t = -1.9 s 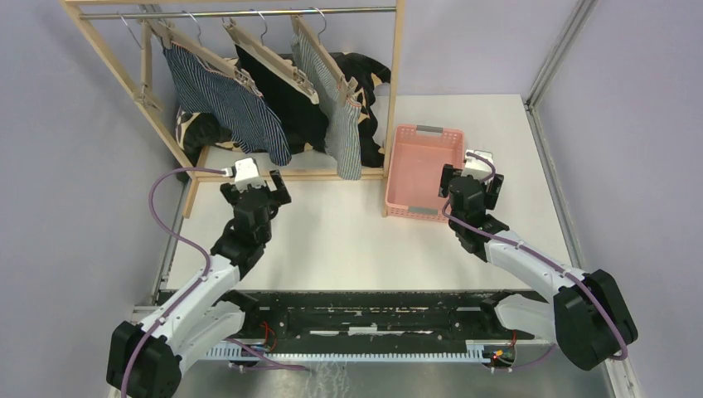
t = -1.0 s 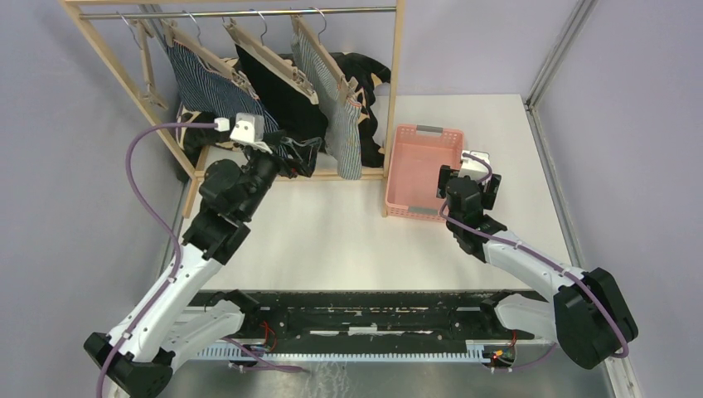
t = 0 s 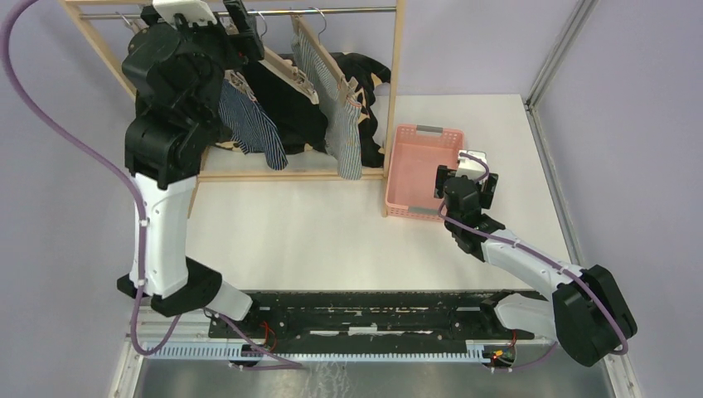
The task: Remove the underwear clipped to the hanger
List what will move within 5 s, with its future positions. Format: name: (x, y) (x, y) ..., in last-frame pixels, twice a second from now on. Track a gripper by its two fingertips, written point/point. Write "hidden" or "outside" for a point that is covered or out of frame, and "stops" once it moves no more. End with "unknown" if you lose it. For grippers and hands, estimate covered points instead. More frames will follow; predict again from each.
robot's left gripper: (201, 21)/(248, 14) (202, 58)/(240, 52) (203, 69)/(238, 62) (201, 67)/(227, 60) (193, 70)/(207, 65) (193, 66)/(200, 63) (190, 55)/(190, 55) (190, 49)/(192, 48) (173, 50)/(189, 46) (175, 58)/(185, 55) (175, 58)/(194, 54)

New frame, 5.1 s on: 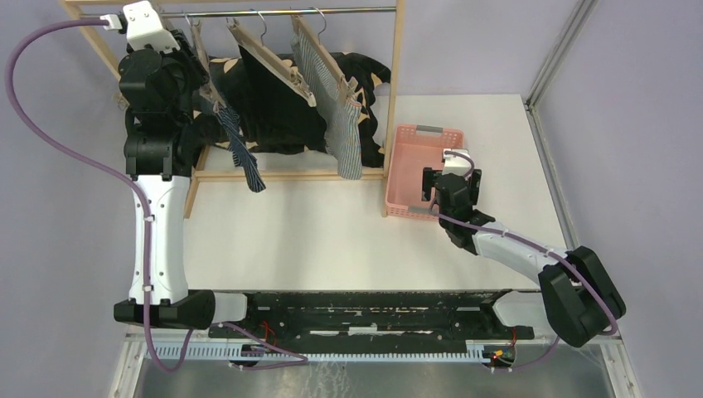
navy striped underwear: (227, 123) (233, 112) (235, 107) (239, 107) (242, 113) (242, 110) (239, 110) (237, 109) (233, 100) (232, 106) (226, 101)
robot's left gripper: (173, 55)/(193, 49) (199, 54)/(216, 47) (205, 51)/(221, 44) (211, 50)/(224, 45) (209, 41)/(219, 37) (201, 51)/(215, 45) (207, 58)/(221, 51) (207, 60)/(218, 54) (203, 65)/(211, 61) (205, 60)/(206, 60) (199, 58)/(201, 57)

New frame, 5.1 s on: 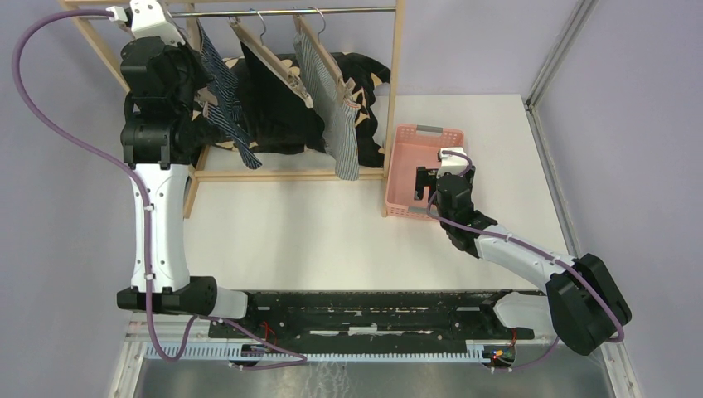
navy striped underwear: (224, 99) (225, 131) (244, 188) (283, 226) (314, 234) (324, 230) (327, 234) (325, 229) (327, 231) (272, 269) (298, 255)
wooden clip hanger: (199, 55) (206, 81) (232, 141) (275, 198) (306, 207) (320, 204) (323, 203) (324, 201) (324, 201) (324, 196) (329, 178)
robot's left gripper: (195, 54)/(196, 54) (198, 82)/(199, 81) (223, 153)/(224, 153) (270, 208)/(271, 208) (296, 214)/(297, 215) (301, 211)/(301, 212) (303, 212)/(303, 212) (303, 209)/(303, 210) (303, 209)/(303, 210) (303, 206)/(303, 207) (298, 178)/(298, 179)
robot's right gripper: (421, 178)/(452, 177) (421, 179)/(452, 178) (413, 178)/(443, 175) (398, 182)/(427, 173) (384, 186)/(403, 159) (370, 198)/(372, 166) (365, 191)/(363, 164) (362, 185)/(360, 167) (361, 183)/(359, 169) (361, 188)/(360, 162) (377, 175)/(390, 153)

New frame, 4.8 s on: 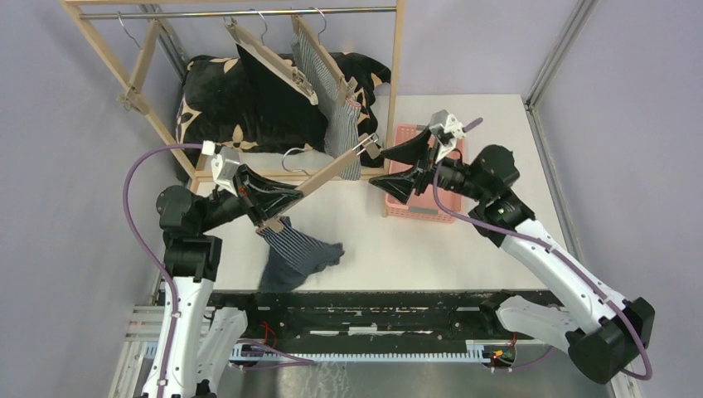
navy striped underwear: (294, 255) (307, 256) (338, 250) (334, 240) (337, 242) (337, 242) (342, 242) (344, 242) (348, 239) stops
wooden clip hanger: (320, 179) (348, 175) (364, 164) (361, 153) (363, 154) (366, 152) (368, 152) (367, 152) (374, 152) (378, 151) (378, 147)
robot's left gripper: (301, 189)/(302, 190) (313, 181)/(313, 182) (342, 176)/(342, 177) (338, 168)/(338, 169) (344, 171)/(344, 172) (347, 170)/(347, 171) (349, 172)/(349, 173) (351, 169)/(354, 179) (333, 170)/(342, 184) (334, 173)/(344, 187) (343, 186)/(344, 189)
robot's right gripper: (371, 177)/(381, 152) (372, 165)/(382, 144) (369, 167)/(375, 145) (370, 170)/(376, 146) (362, 165)/(366, 141) (357, 160)/(360, 143) (357, 147)/(357, 147) (355, 148)/(355, 147) (362, 147)/(362, 146) (367, 146)/(367, 145) (368, 142)/(368, 141)

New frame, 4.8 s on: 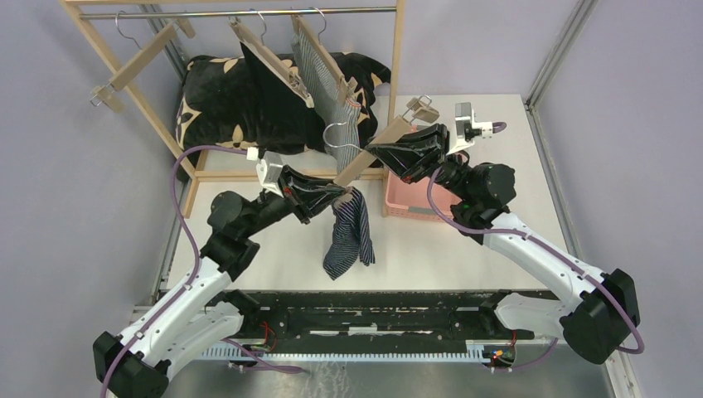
navy striped underwear: (349, 233) (357, 242) (358, 244) (358, 244) (358, 244) (356, 246) (348, 248) (343, 247) (369, 217) (402, 179) (417, 166)
wooden clip hanger: (379, 146) (377, 147) (369, 148) (357, 148) (265, 136) (208, 155) (205, 150) (235, 141) (234, 105) (223, 78) (209, 71)
robot's left gripper: (343, 184)/(344, 186) (336, 168)/(346, 189) (345, 166)/(352, 180) (348, 181)/(348, 182) (268, 158)/(268, 158) (204, 190)/(205, 190) (207, 181)/(208, 181) (243, 162)/(243, 162) (236, 140)/(236, 140) (215, 95)/(215, 95) (213, 93)/(213, 93)
robot's right gripper: (367, 143)/(368, 142) (366, 144)/(366, 143) (360, 146)/(361, 145) (357, 150)/(358, 148) (365, 175)/(385, 152) (357, 246)/(377, 224) (347, 255)/(366, 233) (344, 238)/(344, 238) (371, 208)/(371, 208) (425, 167)/(425, 167) (432, 161)/(432, 161)

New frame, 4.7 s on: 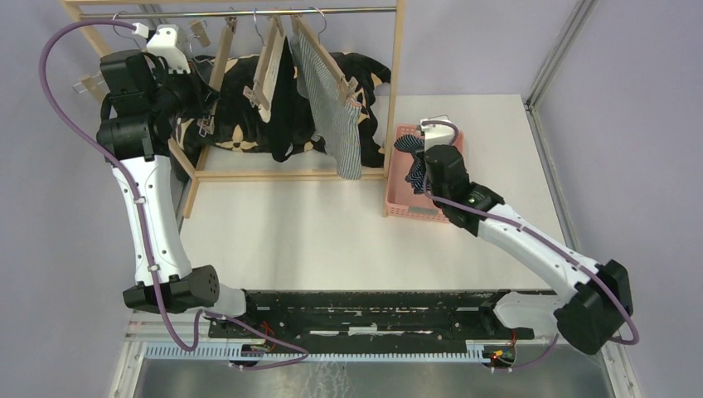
navy striped underwear: (416, 163) (418, 170) (420, 175) (421, 177) stops
wooden clip hanger: (218, 75) (200, 68) (188, 63) (184, 62) (180, 60) (181, 60) (182, 59) (179, 58) (174, 56) stops
black underwear: (281, 101) (280, 100) (279, 99) (278, 98) (279, 99) (276, 98) (276, 99) (275, 97) (274, 97) (278, 93) (283, 87)
grey striped underwear: (333, 106) (330, 106) (328, 107) (325, 107) (323, 107) stops
robot's left gripper: (216, 94)/(217, 94) (205, 88)/(206, 88) (191, 69)/(192, 69) (180, 62)/(190, 61) (153, 60)/(174, 58) (131, 57)/(164, 54) (181, 48)/(205, 49) (239, 39)/(264, 43) (245, 51)/(268, 55) (256, 63)/(275, 66) (260, 65)/(271, 66)
robot's right gripper: (434, 156)/(434, 156) (434, 162)/(434, 162) (430, 167)/(430, 167) (430, 170)/(431, 170) (425, 169)/(440, 167) (429, 147)/(454, 144) (434, 144)/(459, 141) (435, 146)/(460, 143) stops

